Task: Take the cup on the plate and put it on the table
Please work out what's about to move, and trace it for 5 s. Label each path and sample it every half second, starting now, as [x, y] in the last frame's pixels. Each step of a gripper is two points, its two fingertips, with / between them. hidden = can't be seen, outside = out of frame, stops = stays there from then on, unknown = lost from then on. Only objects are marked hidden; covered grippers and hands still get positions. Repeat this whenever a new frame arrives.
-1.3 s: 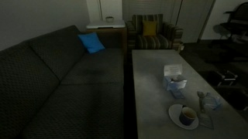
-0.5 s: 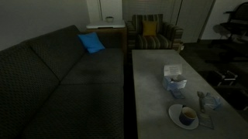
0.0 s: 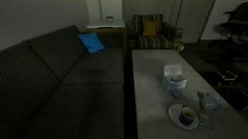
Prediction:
black robot gripper: outside outside outside [225, 51]/[240, 57] [198, 77]/[220, 83] [193, 79]/[216, 84] [190, 84]/[212, 87] [181, 91]/[200, 94] [176, 101]/[194, 102] [175, 103]/[192, 104] [174, 105]/[192, 107]

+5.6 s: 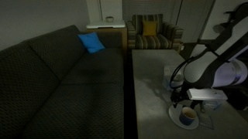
blue cup: [188, 115] [188, 116] [188, 116] [188, 115] [184, 114] [179, 114] [176, 117] [172, 118] [169, 120] stops
black robot gripper: [175, 108]/[191, 109] [177, 109]/[188, 110] [180, 111]/[185, 110] [180, 111]/[183, 110] [176, 111]/[179, 109] [171, 112]/[174, 110] [167, 114]/[170, 112] [164, 116]/[167, 114] [161, 117]/[164, 115] stops

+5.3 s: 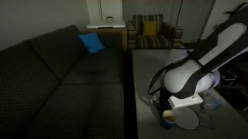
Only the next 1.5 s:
black robot gripper: [161, 116]/[164, 115] [161, 117]/[164, 116] [162, 120]/[165, 118] [156, 115]/[169, 113]

